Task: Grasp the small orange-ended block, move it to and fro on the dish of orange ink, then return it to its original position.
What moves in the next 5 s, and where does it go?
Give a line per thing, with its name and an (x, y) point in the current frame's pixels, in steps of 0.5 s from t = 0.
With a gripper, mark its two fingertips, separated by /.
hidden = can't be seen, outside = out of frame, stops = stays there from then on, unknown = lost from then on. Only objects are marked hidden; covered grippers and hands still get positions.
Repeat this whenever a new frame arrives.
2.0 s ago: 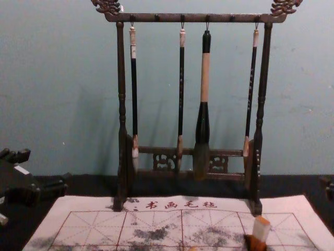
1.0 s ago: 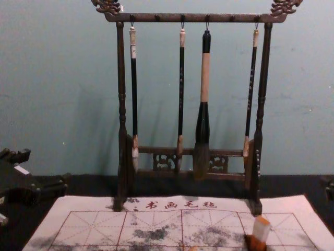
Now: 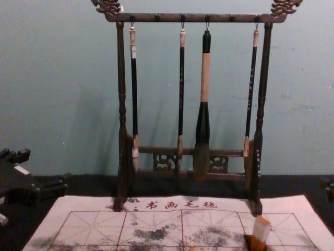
small orange-ended block: (258, 240) (258, 240) (258, 240) (258, 240) (258, 240) (258, 240) (258, 240) (258, 240) (259, 236) (259, 211) (246, 185)
robot's right gripper: (324, 181)/outside (293, 217)/(330, 197) (250, 234)/(285, 214) (238, 232)/(272, 212) (235, 238)/(269, 216) (235, 237)/(269, 215) (238, 234)/(265, 216) (247, 229)/(259, 221) (252, 226)/(256, 223) (251, 206)/(255, 204) (238, 170)/(242, 168)

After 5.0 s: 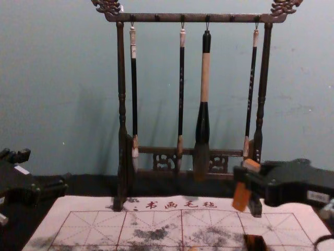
small orange-ended block: (246, 185) (206, 206) (185, 226) (182, 239) (184, 243) (190, 245) (196, 247) (184, 249) (173, 249) (185, 244) (195, 249)
robot's right gripper: (238, 170)/(242, 168) (190, 188)/(194, 185) (176, 212)/(180, 209) (172, 226)/(176, 222) (176, 230)/(179, 227) (180, 231)/(183, 227) (188, 234)/(191, 230) (178, 243)/(181, 238) (164, 238)/(167, 234) (177, 231)/(180, 227) (187, 238)/(190, 233)

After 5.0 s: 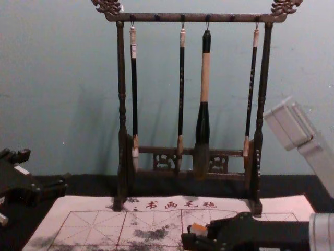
small orange-ended block: (195, 249) (180, 250) (176, 246) (188, 247) (198, 248) (190, 246) (182, 245) (190, 243) (200, 212) (233, 193) (257, 212)
robot's right gripper: (187, 238)/(190, 233) (170, 243)/(174, 239) (164, 236)/(168, 232) (185, 229)/(188, 226) (191, 239)/(194, 235) (171, 244)/(175, 240) (169, 234)/(173, 231) (184, 229)/(188, 226) (188, 204)/(193, 200) (225, 169)/(230, 166) (250, 197)/(255, 194)

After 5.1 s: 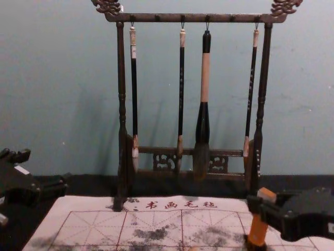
small orange-ended block: (261, 217) (270, 219) (264, 217) (260, 222) (261, 225) (259, 233) (257, 240) (256, 243) stops
robot's right gripper: (253, 200)/(258, 197) (262, 201)/(267, 199) (258, 200)/(262, 198) (253, 205)/(257, 203) (255, 208)/(260, 205) (252, 217)/(257, 215) (250, 225)/(255, 223) (248, 231)/(253, 229) (245, 232)/(255, 227) (235, 235)/(263, 222) (231, 238)/(268, 220)

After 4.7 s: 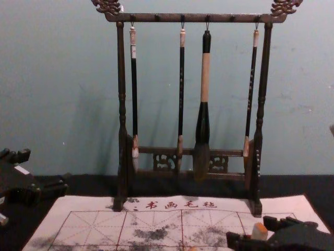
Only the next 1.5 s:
robot's right gripper: (232, 237)/(266, 221) (236, 211)/(274, 191) (284, 159)/(328, 139) (292, 225)/(333, 206)

